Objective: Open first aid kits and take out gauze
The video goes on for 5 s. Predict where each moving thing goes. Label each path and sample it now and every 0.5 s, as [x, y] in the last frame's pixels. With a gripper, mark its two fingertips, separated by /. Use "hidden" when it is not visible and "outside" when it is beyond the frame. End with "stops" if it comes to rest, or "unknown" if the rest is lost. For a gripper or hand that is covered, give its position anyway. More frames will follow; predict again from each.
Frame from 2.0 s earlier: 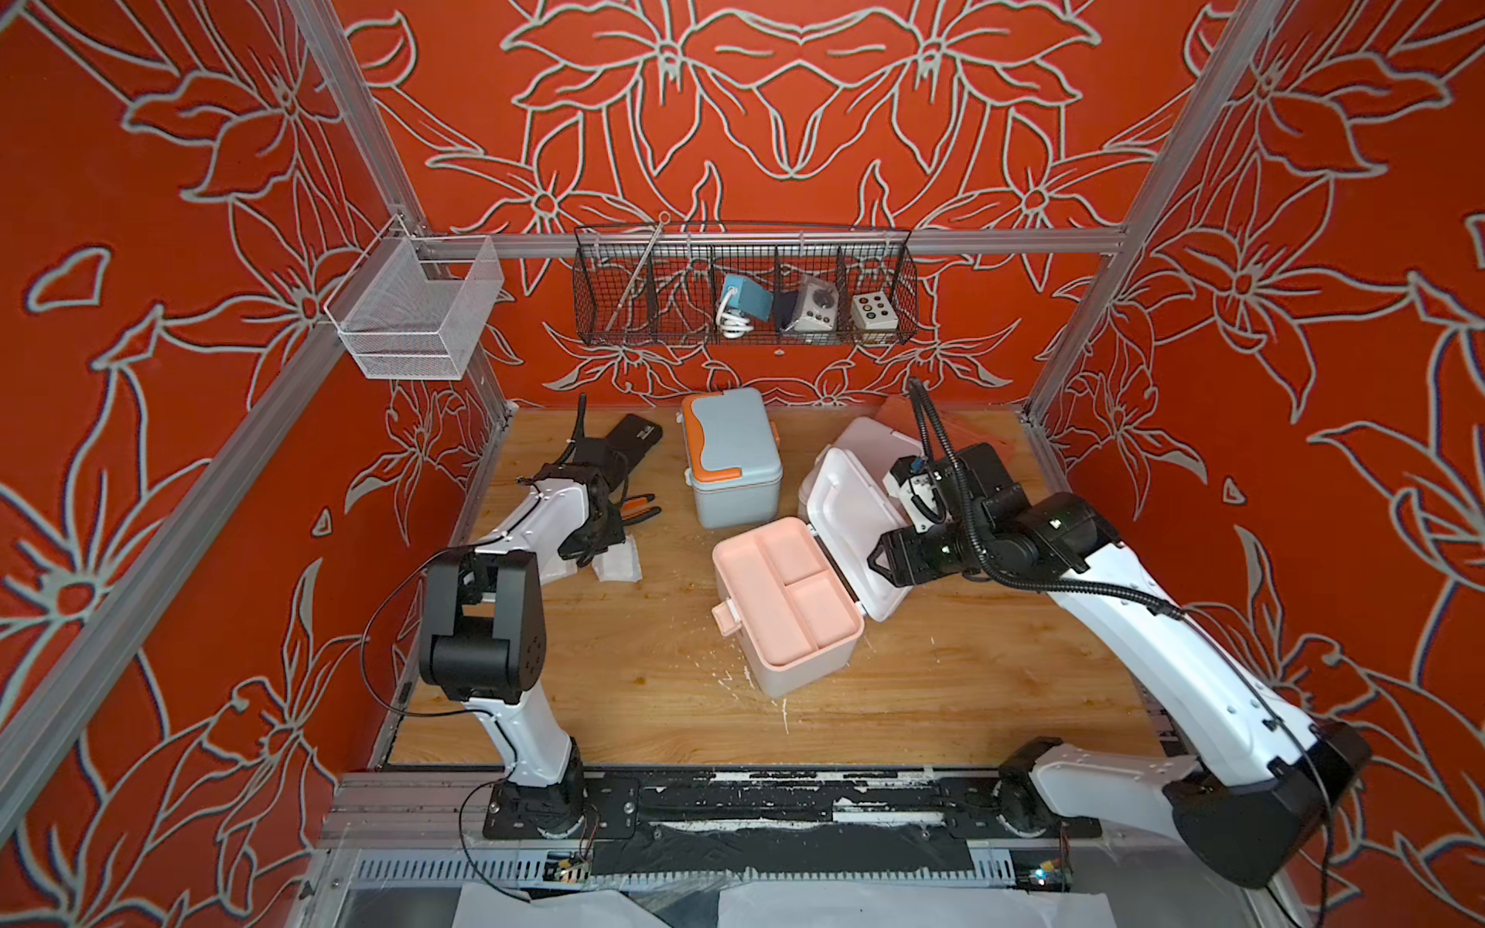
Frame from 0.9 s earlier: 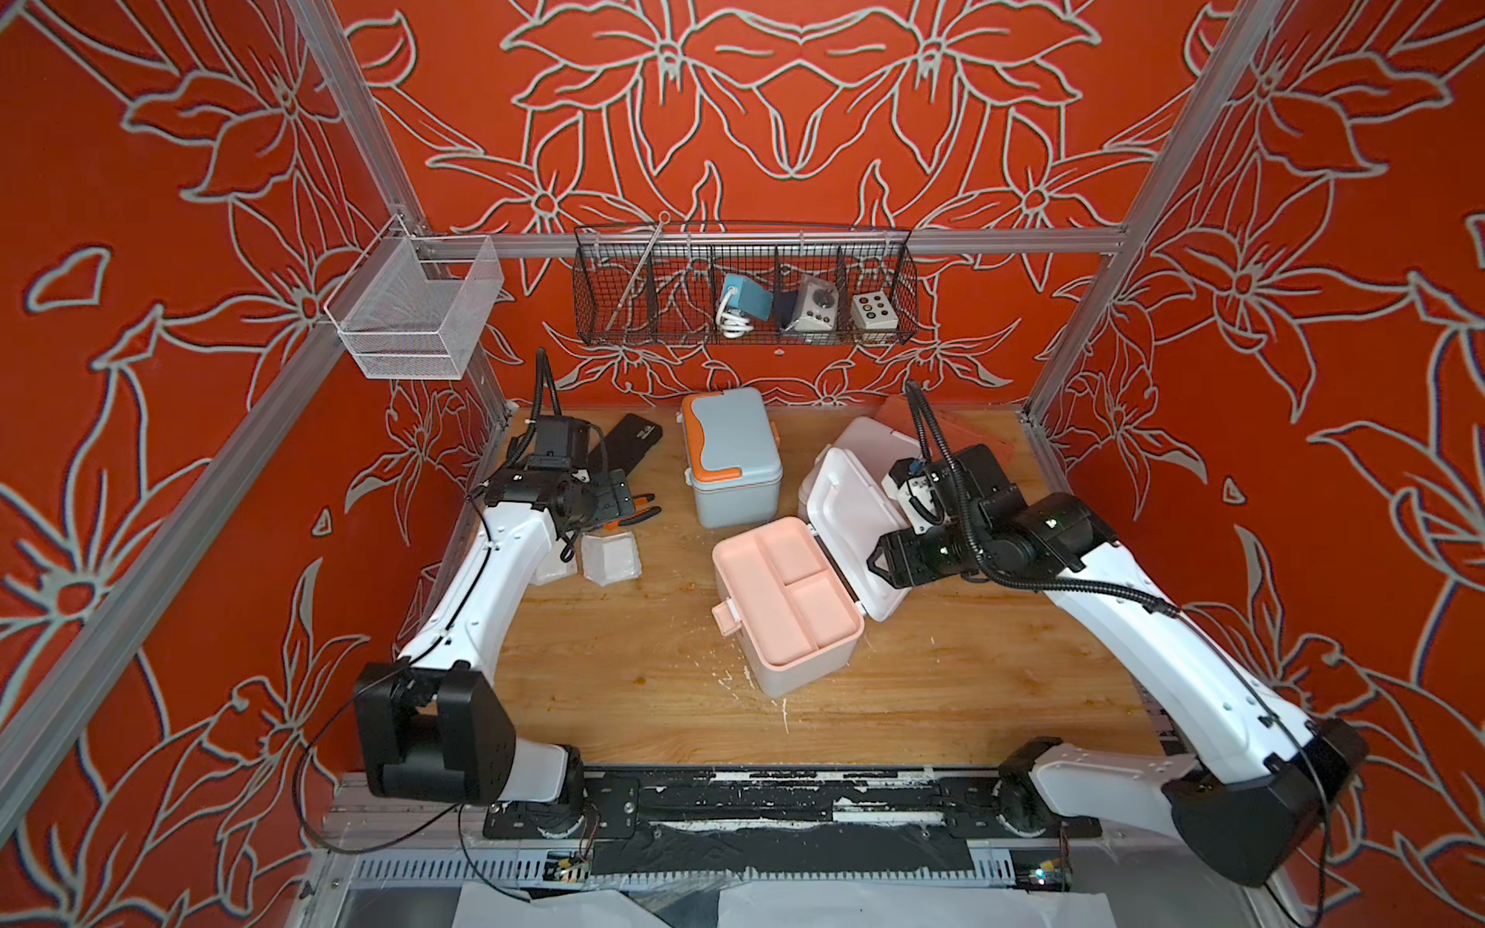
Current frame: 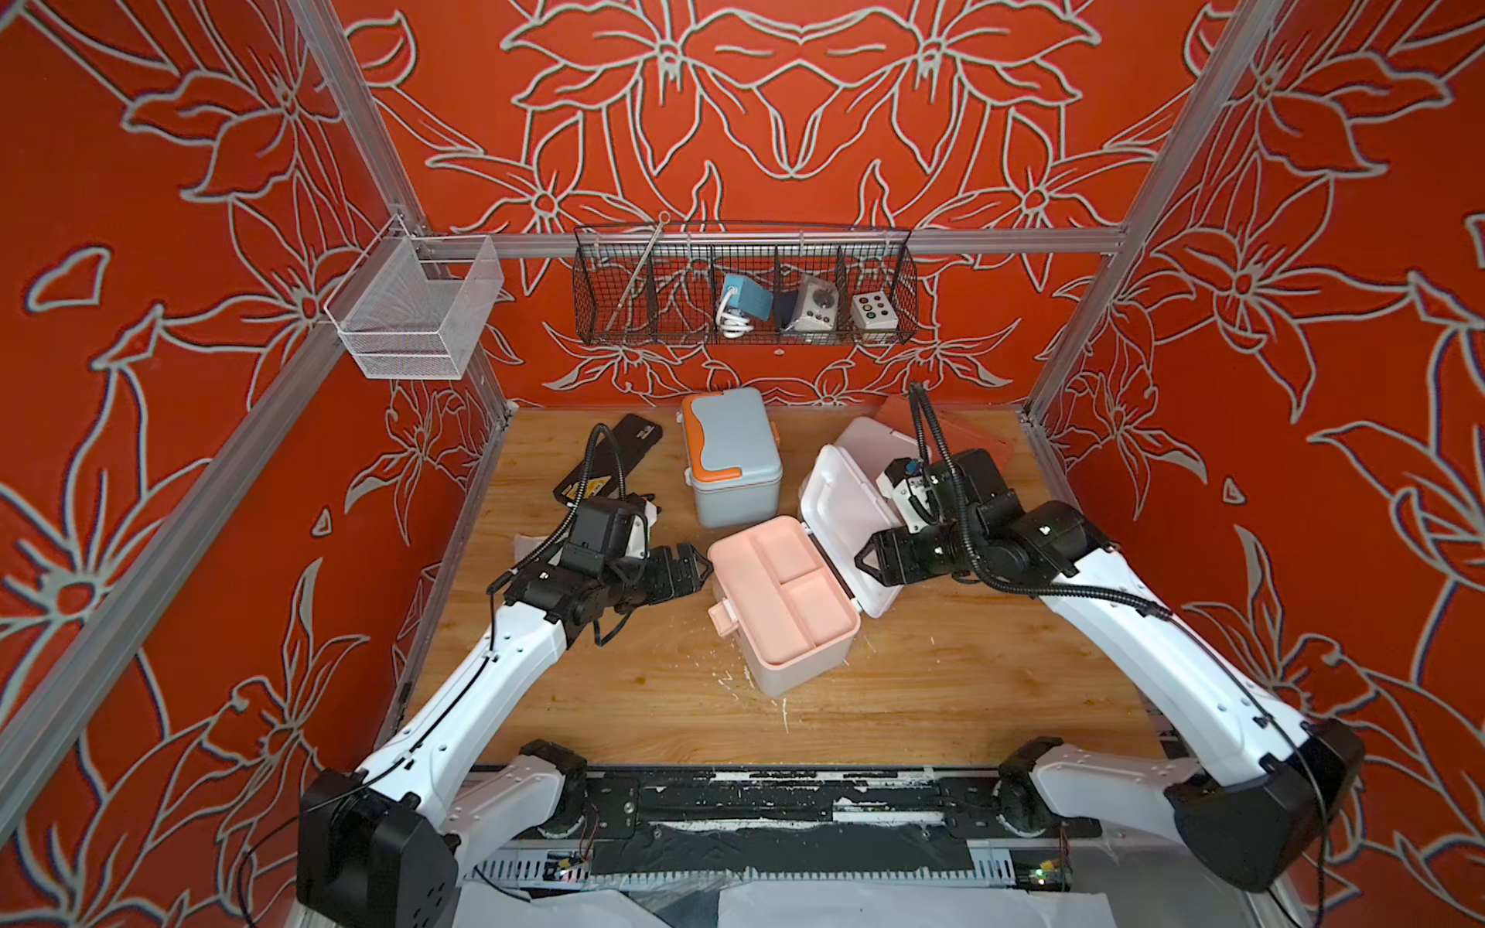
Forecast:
pink divided tray: [784, 592] [776, 590] [767, 589] [759, 587] stops
robot's left gripper: [661, 585]/[711, 568] [685, 571]/[729, 554] [696, 573]/[740, 556] [677, 544]/[729, 531] [709, 543]/[769, 542] [733, 551]/[774, 554] [743, 555]/[760, 557] [750, 554]/[755, 554] [754, 553]/[757, 553] [755, 544]/[758, 544] [740, 521]/[753, 521]
robot's right gripper: [856, 562]/[891, 554] [846, 567]/[877, 562] [837, 582]/[865, 580] [837, 596]/[869, 596] [843, 591]/[892, 586] [851, 585]/[904, 582] stops

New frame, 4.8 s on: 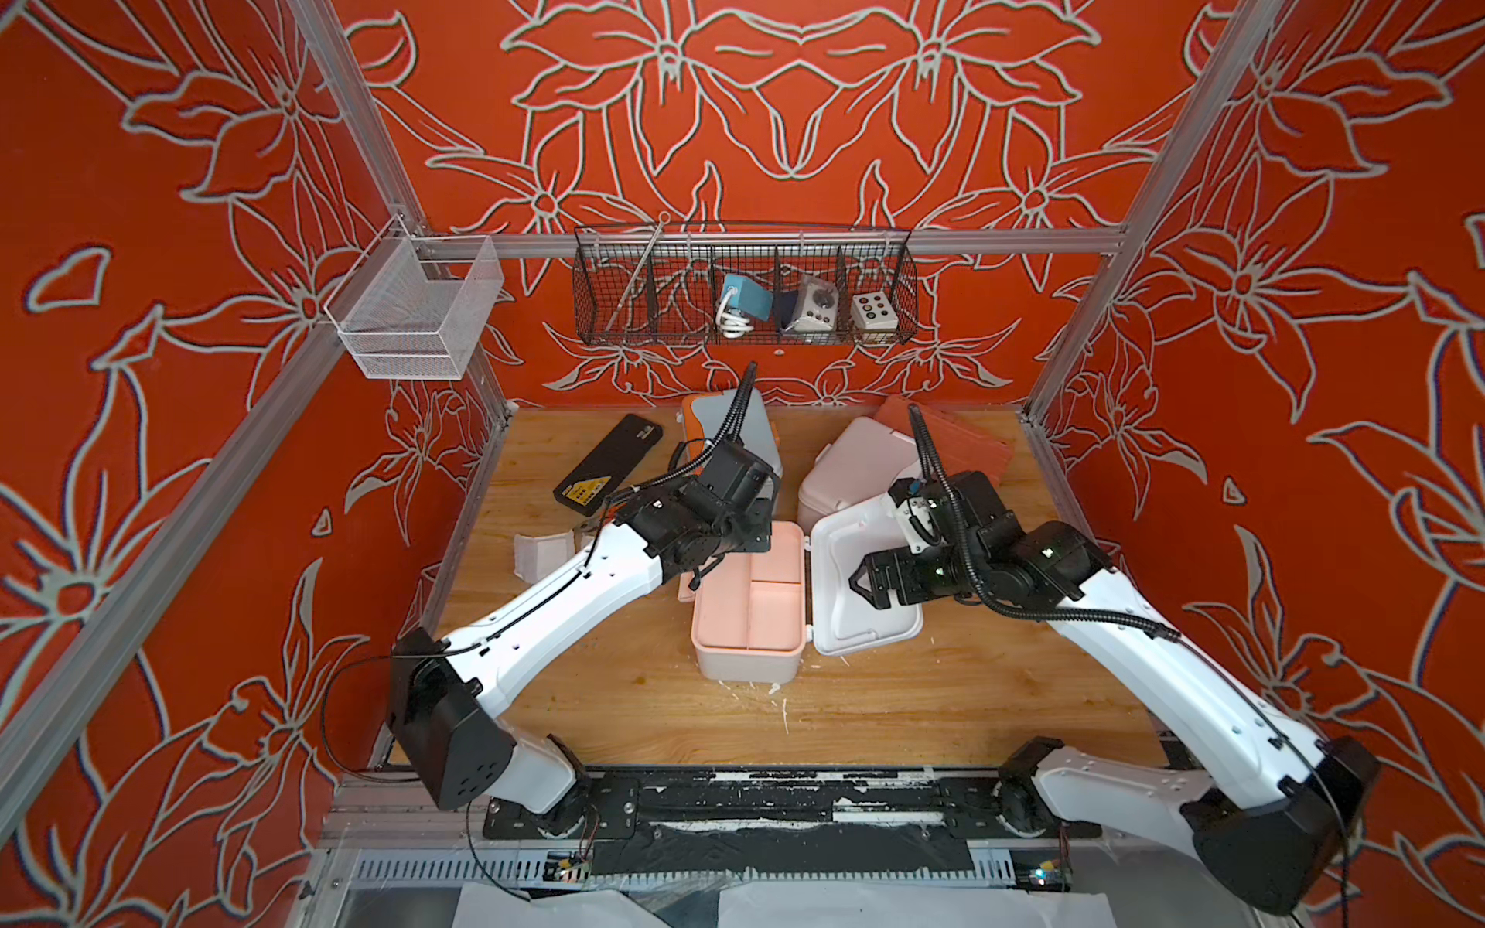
robot's left gripper: [749, 521]/[752, 521] [747, 537]/[770, 539] [739, 556]/[756, 559] [750, 560]/[753, 561] [752, 553]/[755, 554] [747, 545]/[761, 547] [744, 568]/[747, 569] [754, 545]/[757, 546] [733, 566]/[757, 569] [734, 582]/[756, 585] [742, 596]/[745, 596]

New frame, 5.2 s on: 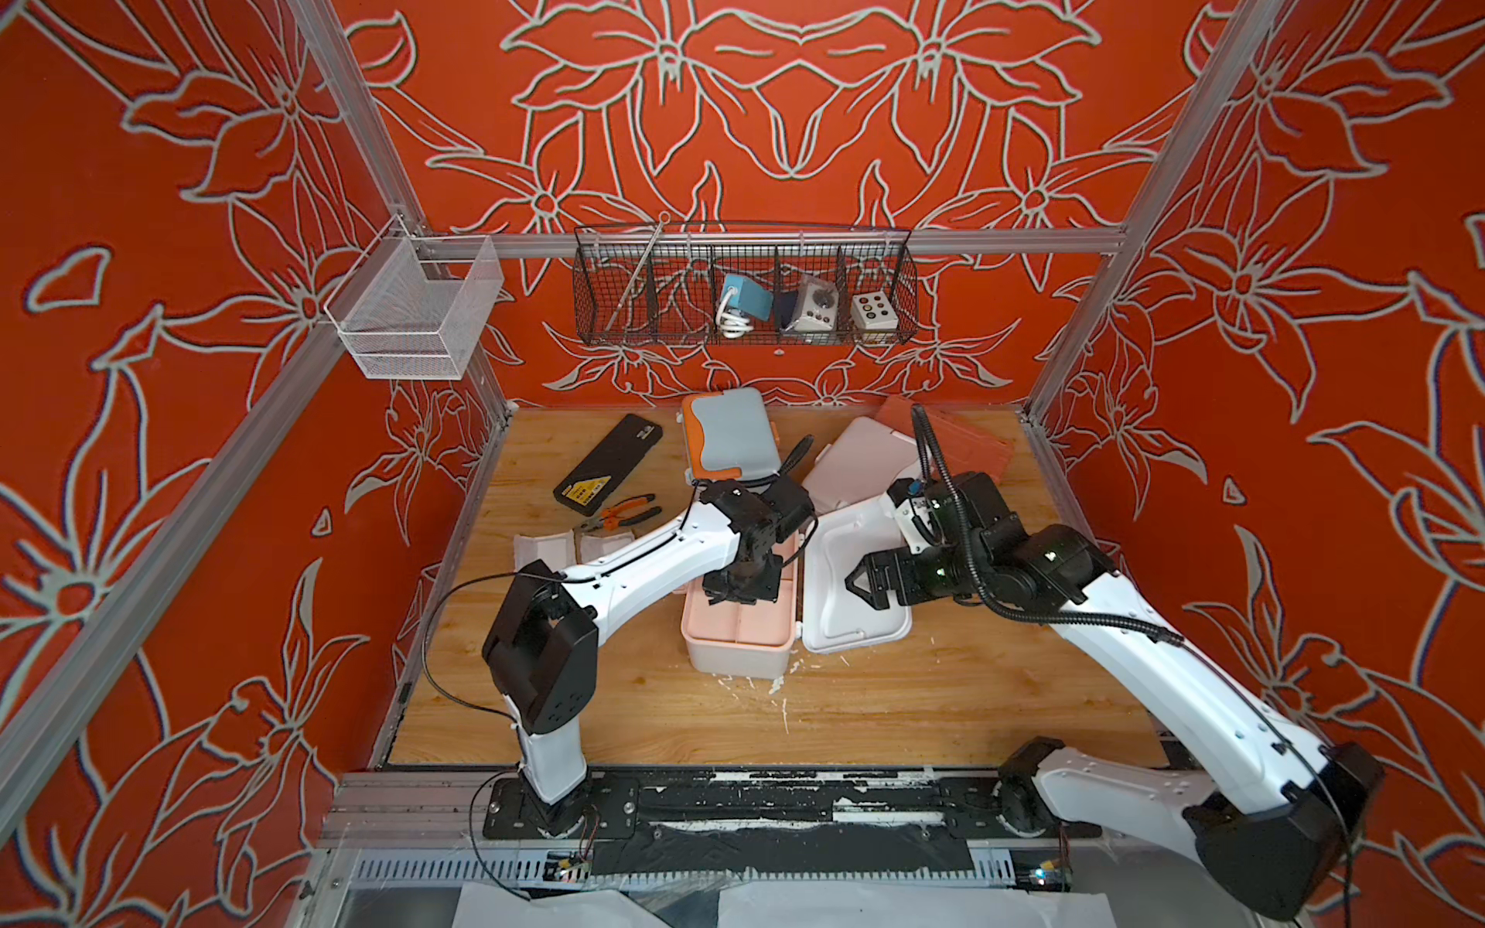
pink divided tray: [742, 580] [742, 580] [742, 580] [742, 580] [742, 580] [741, 581] [740, 582] [740, 557] [749, 503] [803, 442] [800, 475]
robot's left gripper: [741, 595]/[744, 596] [745, 581]/[748, 581] [706, 548]/[732, 546] [643, 568]/[672, 556] [620, 572]/[657, 551] [617, 573]/[653, 552] [623, 579]/[657, 558] [627, 584]/[660, 562] [626, 582]/[659, 560] [626, 581]/[659, 559] [614, 574]/[659, 547]
robot's right gripper: [847, 584]/[898, 574] [847, 583]/[898, 574] [871, 556]/[915, 533] [789, 601]/[806, 565] [747, 597]/[753, 568] [748, 590]/[750, 582] [749, 583]/[749, 580] [748, 558]/[748, 556] [762, 508]/[763, 505] [818, 406]/[818, 406] [788, 479]/[789, 477]

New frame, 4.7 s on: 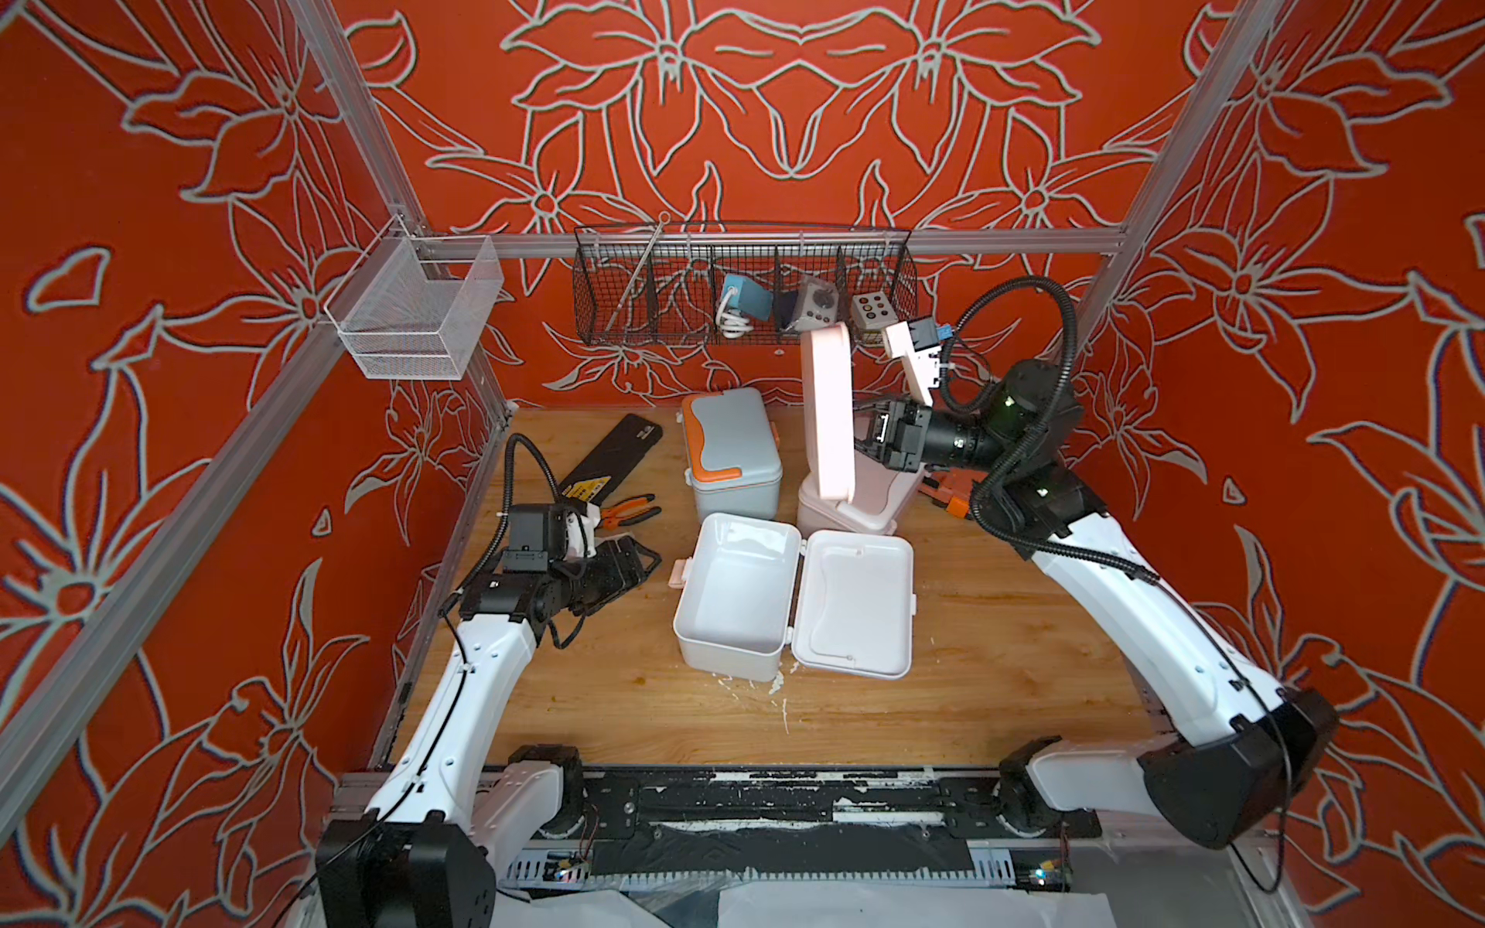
pink divided tray: [828, 413] [774, 529] [749, 585] [742, 581] [740, 584] stops
robot's left gripper: [625, 581]/[659, 559] [604, 562]/[651, 535] [591, 564]/[639, 535] [592, 564]/[640, 536] [593, 566]/[640, 538] [594, 568]/[641, 540] [598, 568]/[645, 541] [654, 588]/[707, 573] [666, 598]/[720, 586] [672, 609]/[724, 597] [679, 623]/[730, 612]
robot's right gripper: [814, 418]/[814, 417] [770, 533]/[771, 531] [761, 584]/[761, 581] [751, 577]/[751, 575] [748, 585]/[748, 583] [746, 595]/[747, 593] [739, 574]/[753, 538] [827, 557]/[875, 519] [892, 579]/[941, 593] [875, 595]/[910, 619] [870, 570]/[898, 590]

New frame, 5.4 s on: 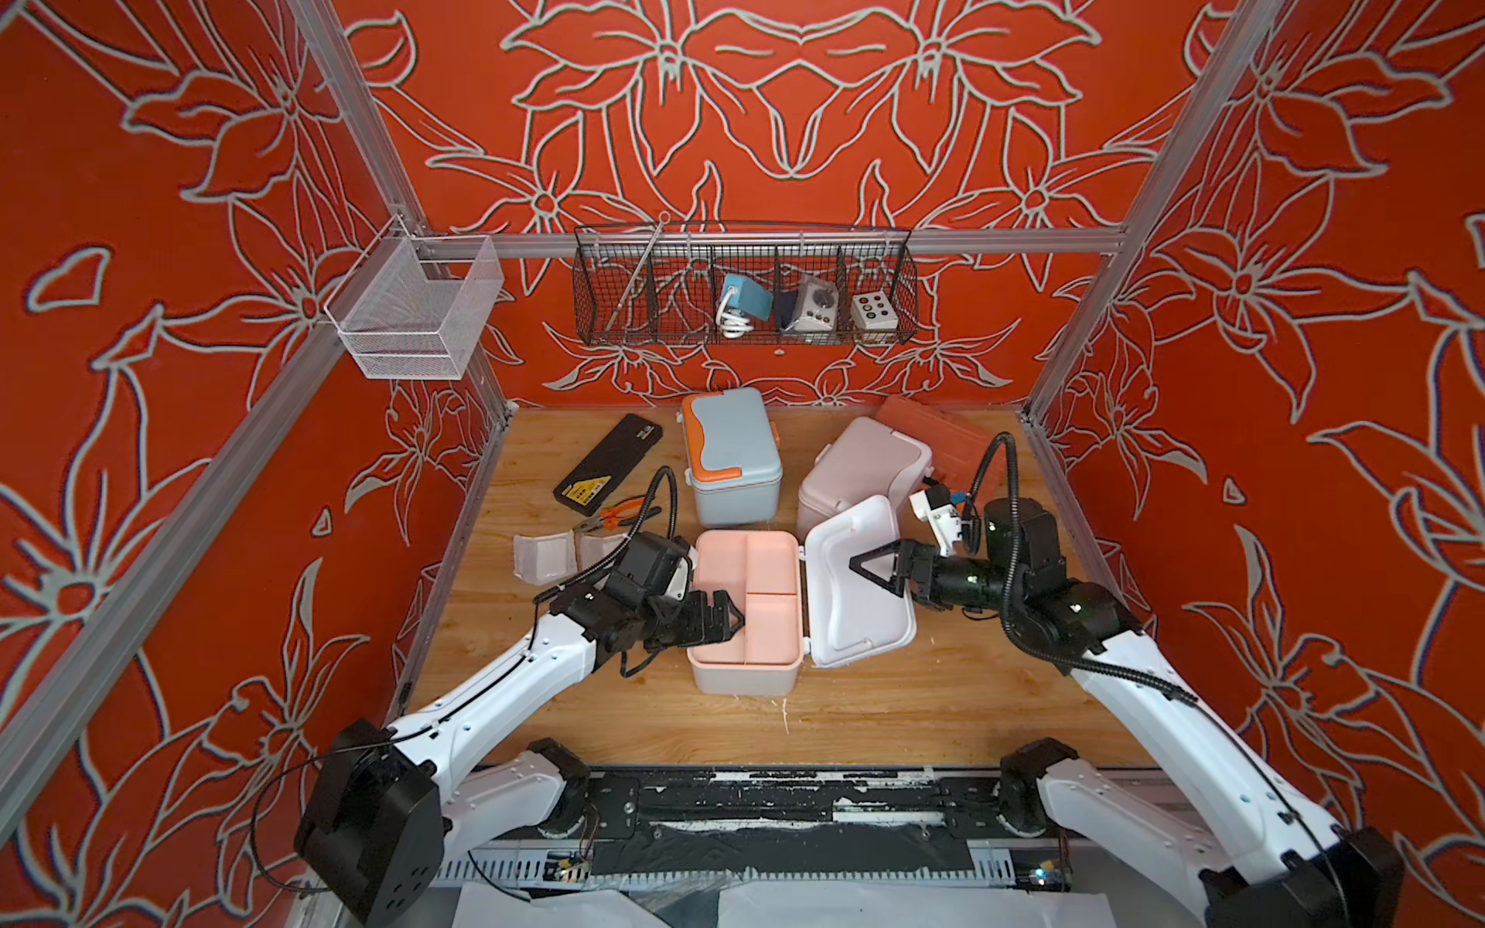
white first aid box with hinged lid: [798, 601] [766, 601] [751, 601] [745, 609] [745, 610] [770, 610] stops
robot's left gripper: [692, 632]/[743, 622] [697, 630]/[745, 620] [644, 600]/[690, 579] [642, 596]/[686, 573] [682, 610]/[725, 595] [715, 623]/[761, 612] [663, 616]/[700, 592] [684, 621]/[708, 597] [695, 618]/[711, 594] [714, 620]/[728, 597] [713, 615]/[728, 592]
robot's right gripper: [851, 564]/[878, 576] [806, 574]/[833, 575] [758, 597]/[790, 589] [769, 608]/[817, 589] [805, 596]/[846, 578] [812, 584]/[841, 569] [764, 590]/[773, 585] [761, 613]/[763, 612] stops

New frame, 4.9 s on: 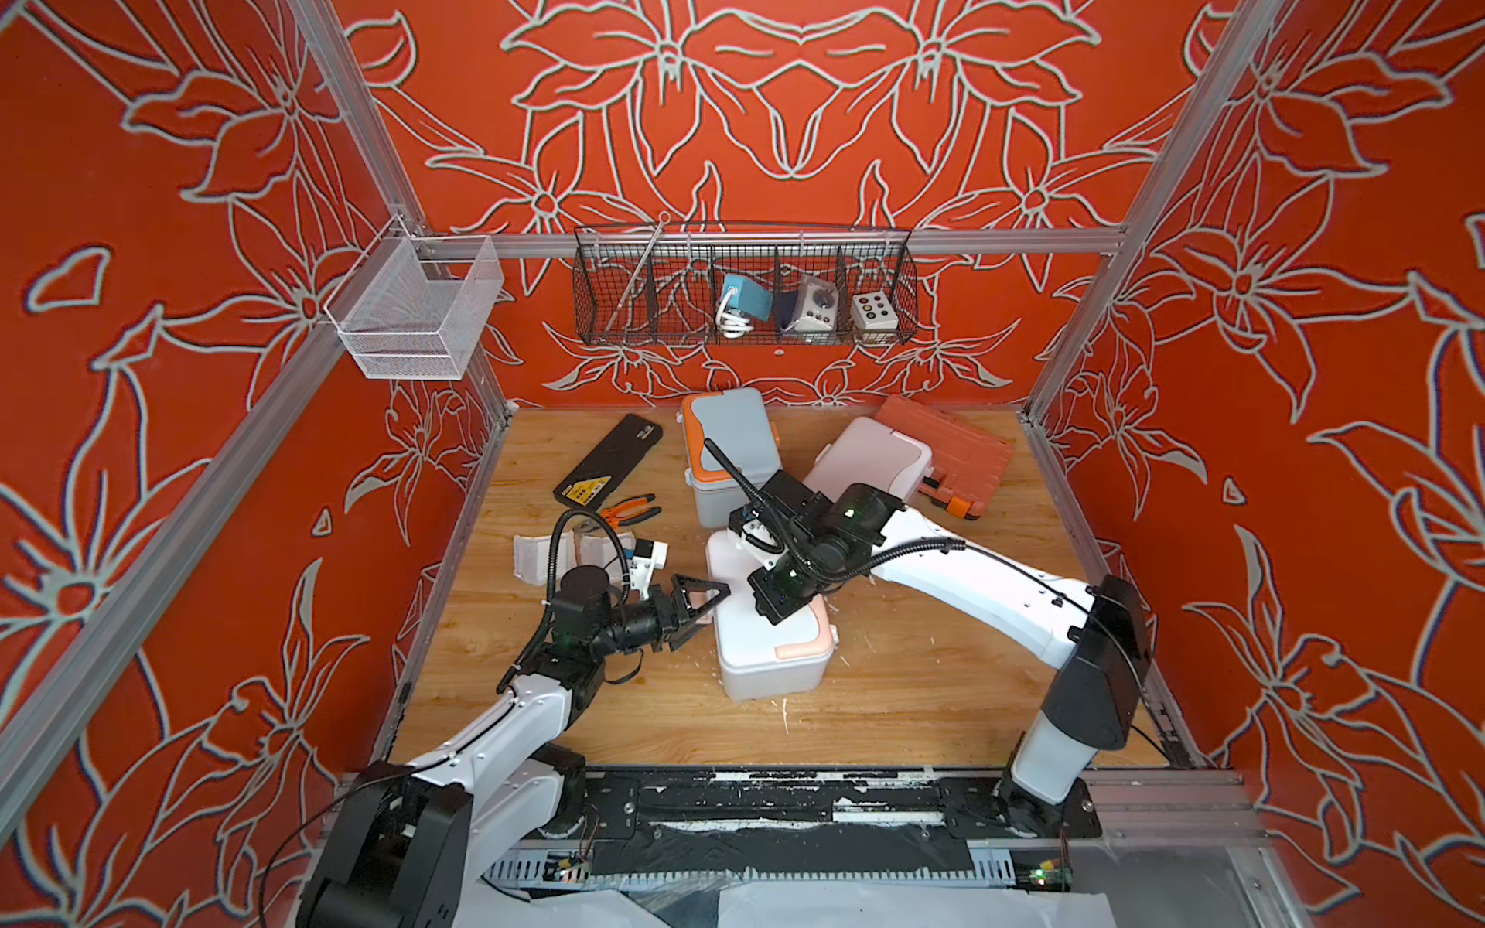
white first aid box with hinged lid: [770, 610] [770, 610] [770, 610] [770, 610] [770, 610] [774, 609] [777, 608] [777, 608] [790, 612] [837, 615] [896, 615]
robot's left gripper: [714, 615]/[728, 592] [707, 613]/[721, 590] [701, 609]/[715, 585] [688, 604]/[709, 579] [690, 593]/[715, 572] [701, 600]/[733, 580] [716, 600]/[747, 580] [715, 602]/[750, 583] [735, 622]/[773, 610] [785, 636]/[829, 631] [861, 623]/[907, 620]
robot's right gripper: [759, 611]/[761, 610] [758, 611]/[760, 610] [758, 611]/[760, 610] [761, 609]/[766, 606] [812, 576]/[831, 567] [814, 596]/[836, 587] [804, 597]/[824, 589] [806, 599]/[829, 591] [822, 619]/[846, 610] [866, 625]/[894, 618] [904, 592]/[935, 590]

